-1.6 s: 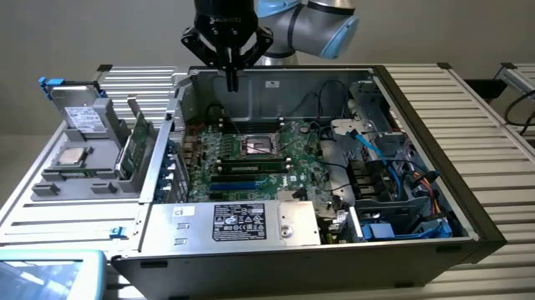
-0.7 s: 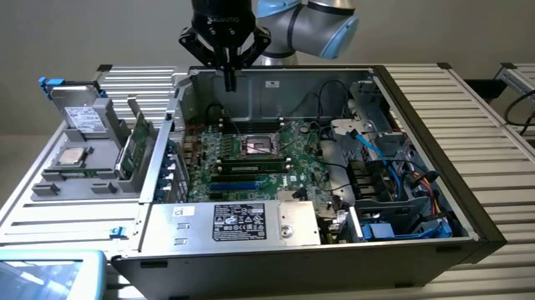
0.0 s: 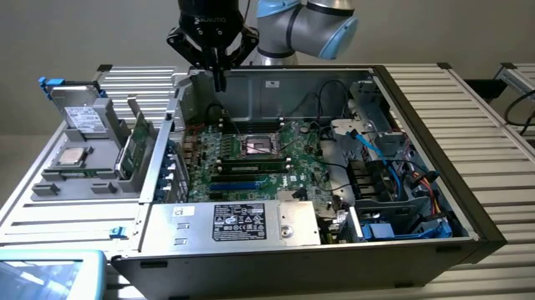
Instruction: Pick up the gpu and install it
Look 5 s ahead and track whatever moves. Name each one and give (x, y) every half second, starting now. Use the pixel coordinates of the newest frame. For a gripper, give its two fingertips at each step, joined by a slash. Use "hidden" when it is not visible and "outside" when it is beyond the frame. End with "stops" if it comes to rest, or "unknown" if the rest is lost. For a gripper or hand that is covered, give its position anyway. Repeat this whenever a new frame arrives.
gripper: (221, 87)/(220, 87) (212, 88)/(211, 88) (200, 88)/(199, 88) (186, 88)/(185, 88) (172, 87)/(171, 87) (158, 88)/(156, 88) (143, 88)/(142, 88) (129, 88)/(128, 88) (115, 88)/(114, 88) (103, 88)/(102, 88) (101, 88)/(100, 88)

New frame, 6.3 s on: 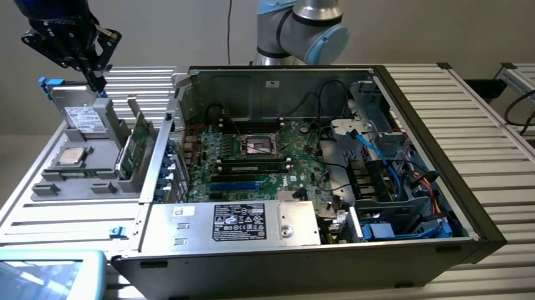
gripper: (101, 88)/(100, 88) (101, 88)/(100, 88) (106, 88)/(94, 88) (110, 88)/(89, 87) (111, 91)/(90, 91) (108, 96)/(88, 95) (105, 100)/(85, 100) (107, 102)/(88, 102) (109, 105)/(89, 105) (111, 109)/(92, 110) (112, 113)/(94, 114)

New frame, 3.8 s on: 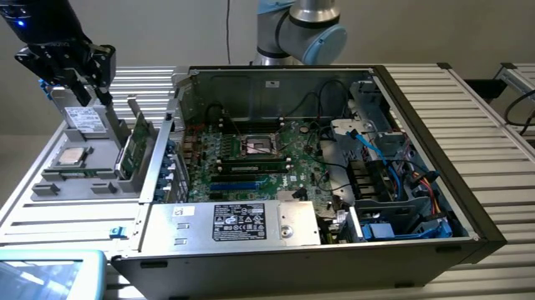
gripper: (108, 103)/(89, 104) (110, 108)/(91, 108) (112, 112)/(93, 112) (114, 116)/(95, 116) (118, 119)/(100, 120) (122, 123)/(104, 123) (124, 126)/(106, 127) (125, 130)/(108, 130) (126, 132)/(108, 133) stops

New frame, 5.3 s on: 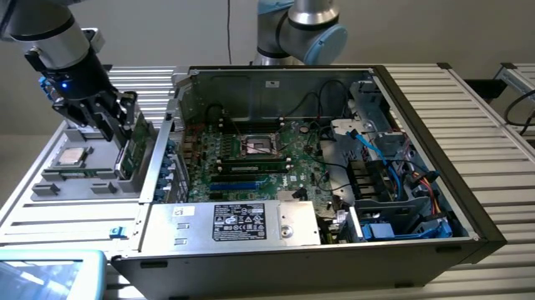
gripper: (130, 137)/(112, 138) (131, 138)/(114, 139) (133, 140)/(116, 141) (135, 143)/(118, 144) (137, 146)/(121, 147) (139, 148)/(123, 149) (140, 149)/(124, 150) (140, 150)/(124, 151) (141, 150)/(124, 151) stops

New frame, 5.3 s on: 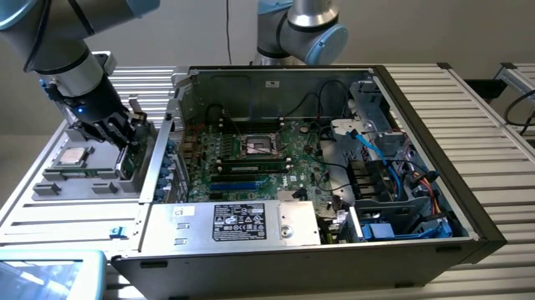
green graphics card: (134, 146) (130, 140) (126, 133) (122, 125) (118, 116) (114, 108) (111, 99) (107, 91) (113, 83) (122, 75) (131, 66)
gripper: (137, 151)/(128, 151) (134, 145)/(125, 145) (130, 136)/(121, 137) (126, 128)/(117, 129) (122, 119)/(112, 119) (117, 109)/(107, 110) (112, 101)/(101, 102) (109, 93)/(98, 93) (116, 82)/(104, 82) (124, 70)/(112, 70) (134, 58)/(121, 58)

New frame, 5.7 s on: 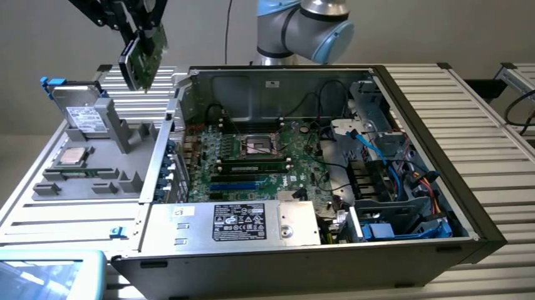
green graphics card: (143, 55) (157, 55) (171, 56) (185, 56) (199, 57) (214, 58) (229, 59) (239, 61) (249, 64) (259, 66) (265, 67)
gripper: (149, 51)/(136, 51) (162, 51)/(149, 51) (177, 51)/(165, 50) (193, 50)/(180, 50) (207, 50)/(195, 50) (222, 51)/(210, 50) (237, 53)/(224, 53) (250, 57)/(237, 56) (264, 61)/(251, 60) (270, 61)/(257, 61) (270, 61)/(257, 61)

